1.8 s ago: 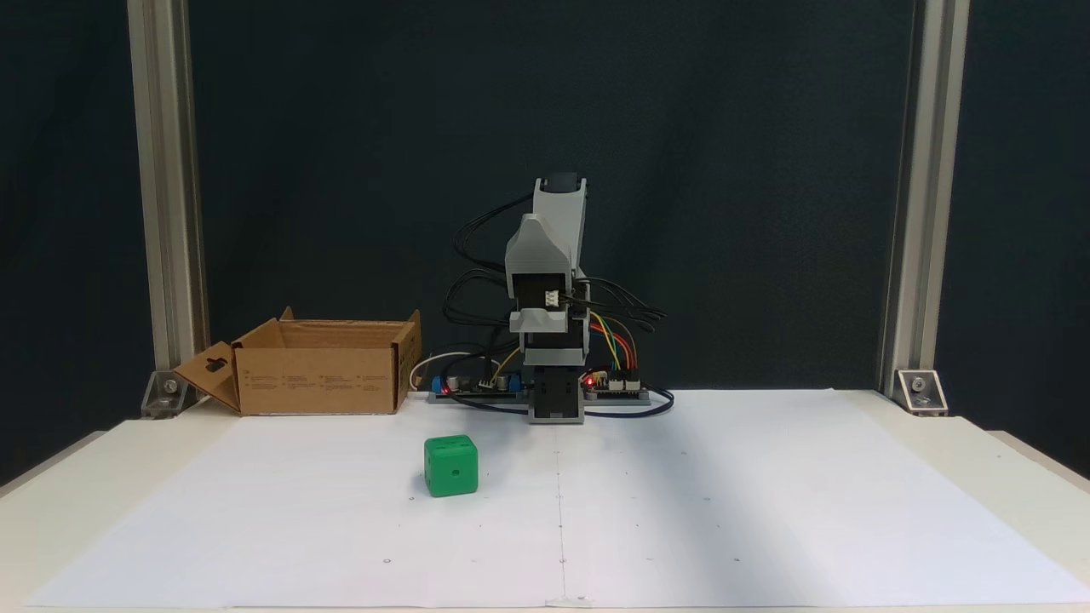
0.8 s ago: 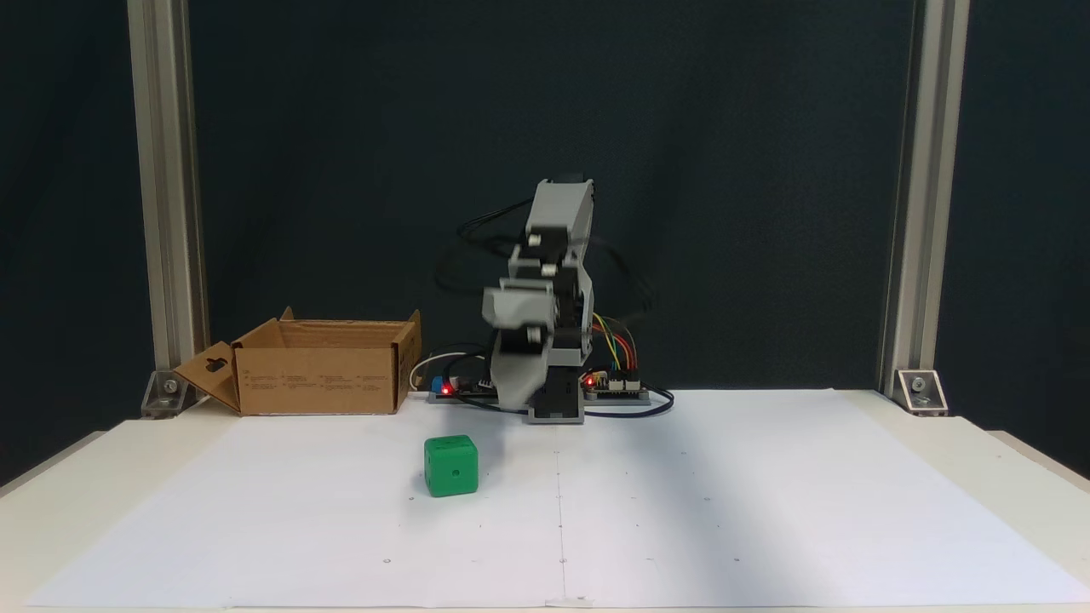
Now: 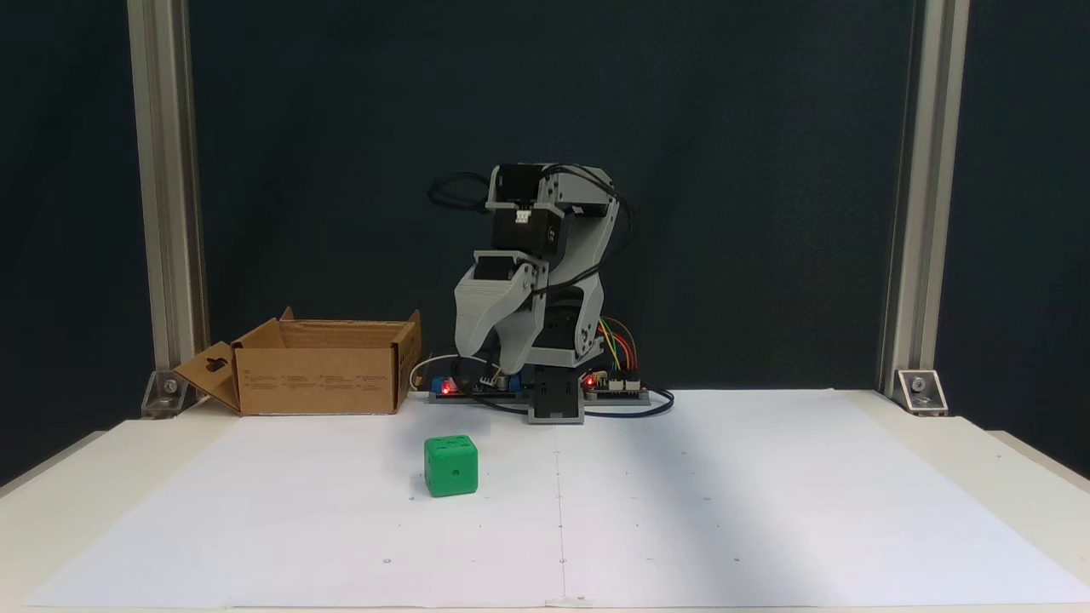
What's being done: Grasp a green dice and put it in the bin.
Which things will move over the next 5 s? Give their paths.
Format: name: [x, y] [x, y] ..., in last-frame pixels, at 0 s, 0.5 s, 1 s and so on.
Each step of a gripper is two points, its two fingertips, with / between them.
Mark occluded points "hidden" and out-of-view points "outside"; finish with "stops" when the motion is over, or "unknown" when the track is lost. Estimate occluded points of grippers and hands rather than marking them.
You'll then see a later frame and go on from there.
gripper: [468, 358]/[505, 365] [468, 338]/[518, 336] [462, 354]/[513, 354] [472, 368]/[526, 364] [458, 368]/[517, 367] [449, 402]/[515, 398] [431, 426]/[498, 418] [417, 448]/[485, 440] [411, 467]/[480, 457] [419, 476]/[482, 465] [415, 479]/[478, 470]

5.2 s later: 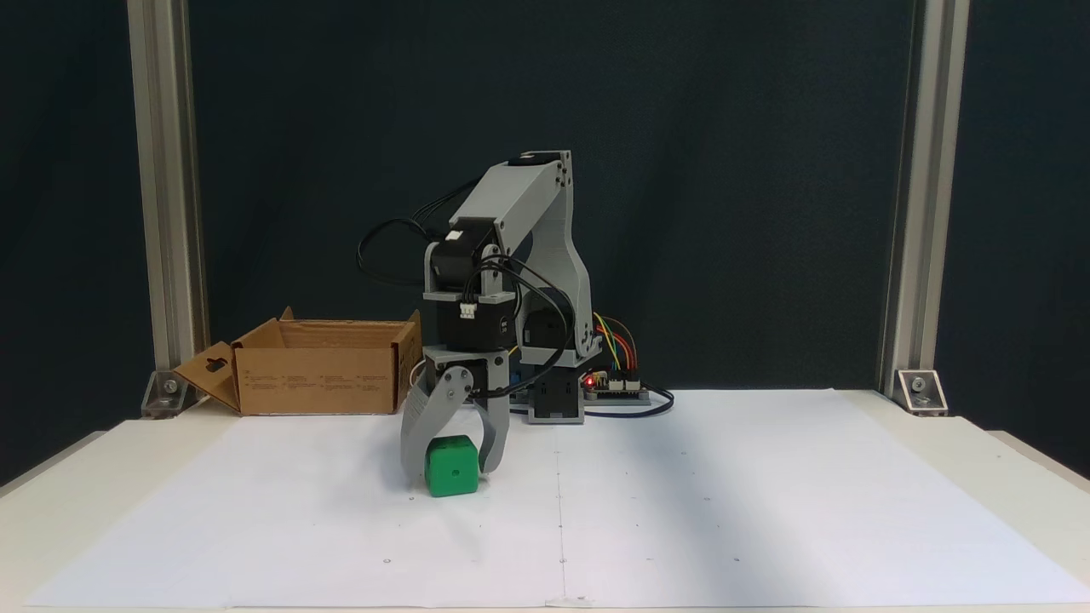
green dice: [451, 465] [457, 456] [439, 387] [382, 300] [333, 305] [346, 310] hidden hidden hidden hidden hidden
gripper: [423, 484]/[476, 476] [437, 484]/[472, 479] [405, 382]/[442, 385] [338, 301]/[373, 311] [320, 301]/[343, 310] [319, 311]/[350, 321] [279, 292]/[323, 313] [228, 208]/[291, 260] [538, 270]/[553, 316] [511, 353]/[531, 393] [505, 391]/[523, 434]

